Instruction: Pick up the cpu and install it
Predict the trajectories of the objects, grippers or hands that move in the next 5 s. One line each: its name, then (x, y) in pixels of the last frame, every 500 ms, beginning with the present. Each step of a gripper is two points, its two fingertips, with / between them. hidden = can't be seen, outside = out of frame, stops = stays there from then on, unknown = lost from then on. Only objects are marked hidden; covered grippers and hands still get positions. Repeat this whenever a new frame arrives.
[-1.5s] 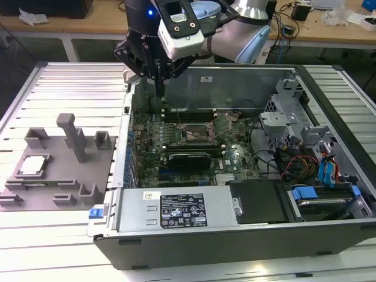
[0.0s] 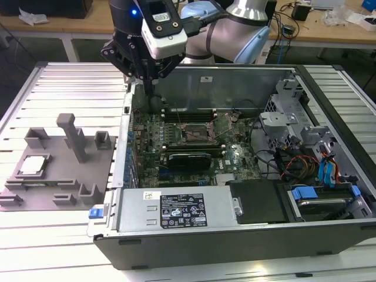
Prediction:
gripper: (149, 95)/(149, 95) (143, 95)/(143, 95) (137, 95)/(136, 95) (131, 95)/(130, 95) (123, 95)/(123, 95) (118, 95)/(118, 95) (112, 95)/(112, 95) (106, 95)/(105, 95) (101, 95)/(101, 95) (96, 95)/(96, 95) (90, 95)/(90, 95)

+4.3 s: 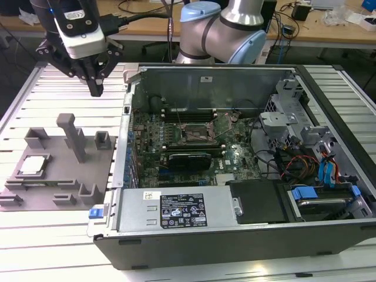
gripper: (99, 95)/(98, 95) (93, 95)/(93, 95) (86, 95)/(86, 95) (79, 95)/(79, 95) (72, 95)/(72, 95) (65, 95)/(65, 95) (57, 95)/(57, 95) (49, 95)/(48, 95) (42, 96)/(41, 96) (38, 97)/(38, 97) (36, 99)/(35, 99)

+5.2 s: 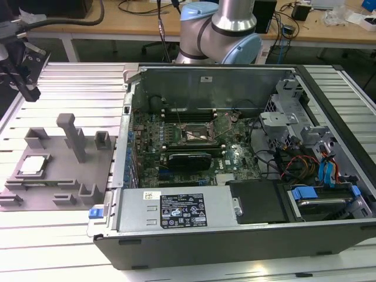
gripper: (35, 100)/(34, 100) (32, 102)/(32, 102) (29, 106)/(29, 106) (31, 111)/(30, 111) (33, 115)/(33, 115) (35, 119)/(34, 119) (35, 123)/(34, 123) (33, 128)/(33, 128) stops

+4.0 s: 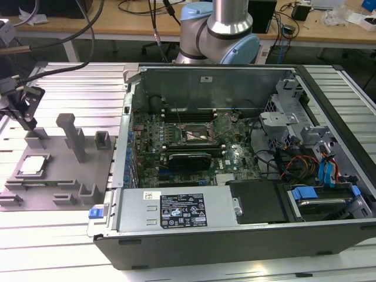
gripper: (32, 128)/(32, 128) (32, 129)/(32, 129) (32, 129)/(32, 129) (30, 129)/(30, 129) (26, 130)/(26, 130) (24, 131)/(24, 131) (22, 132)/(22, 132) (21, 134)/(21, 134) (24, 137)/(23, 137) (25, 142)/(24, 142) (26, 148)/(25, 148)

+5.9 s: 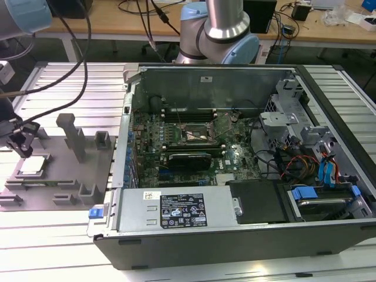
gripper: (28, 155)/(28, 155) (31, 159)/(30, 159) (32, 161)/(31, 161) (32, 164)/(32, 164) (33, 164)/(32, 164) (38, 164)/(26, 163) (43, 163)/(20, 163) (43, 163)/(20, 163) (44, 163)/(19, 162) (46, 165)/(20, 165) (47, 166)/(21, 166)

